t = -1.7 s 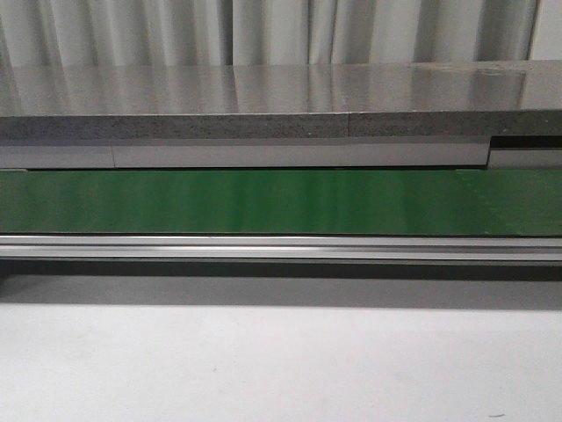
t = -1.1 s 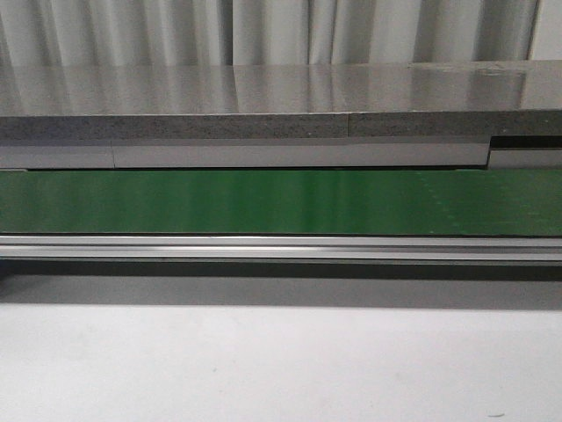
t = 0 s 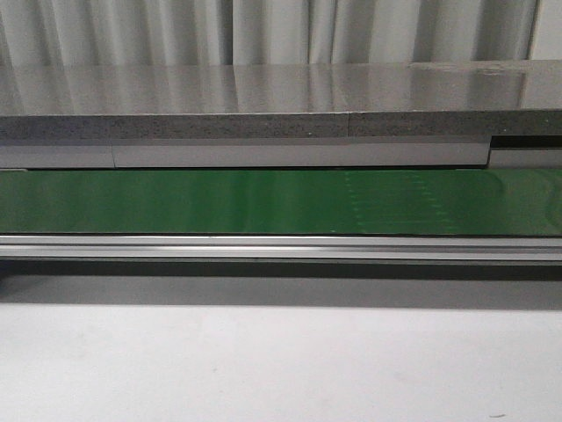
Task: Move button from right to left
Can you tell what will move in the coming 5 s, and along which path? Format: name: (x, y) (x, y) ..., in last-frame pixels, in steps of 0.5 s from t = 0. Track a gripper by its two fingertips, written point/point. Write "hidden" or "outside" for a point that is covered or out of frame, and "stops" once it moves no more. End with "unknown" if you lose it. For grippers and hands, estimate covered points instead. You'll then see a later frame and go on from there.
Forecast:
black push button with yellow cap: hidden hidden hidden hidden hidden hidden hidden hidden hidden (556, 180) (517, 181)

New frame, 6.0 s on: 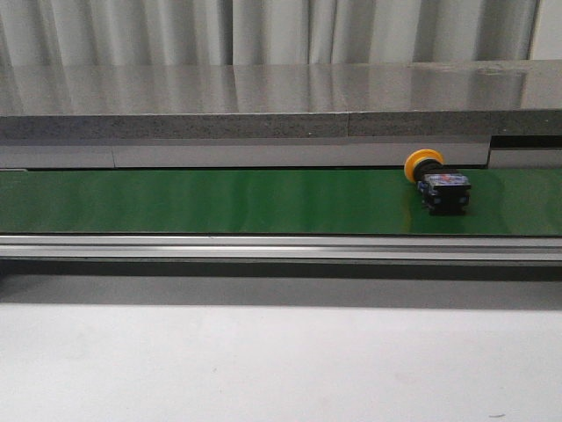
black push button with yellow cap: (438, 181) (400, 181) (361, 181) (324, 181) (284, 181) (245, 181) (209, 181) (172, 181) (134, 181) (112, 152) hidden
black gripper: outside outside outside outside outside (23, 91)/(107, 82) (54, 121)/(138, 110) (93, 168)/(175, 156) (98, 199)/(163, 193) (84, 175)/(130, 171) outside

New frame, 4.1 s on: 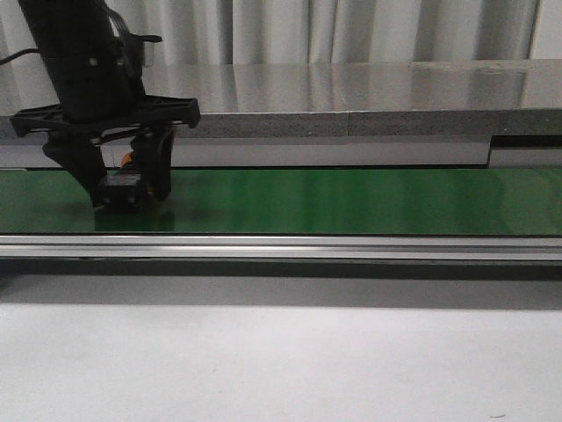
black push button with yellow cap: (126, 181) (109, 145) hidden hidden hidden hidden hidden hidden hidden hidden hidden
black gripper: (99, 205)/(159, 200) (81, 167)/(123, 164) outside outside outside outside outside outside outside outside outside

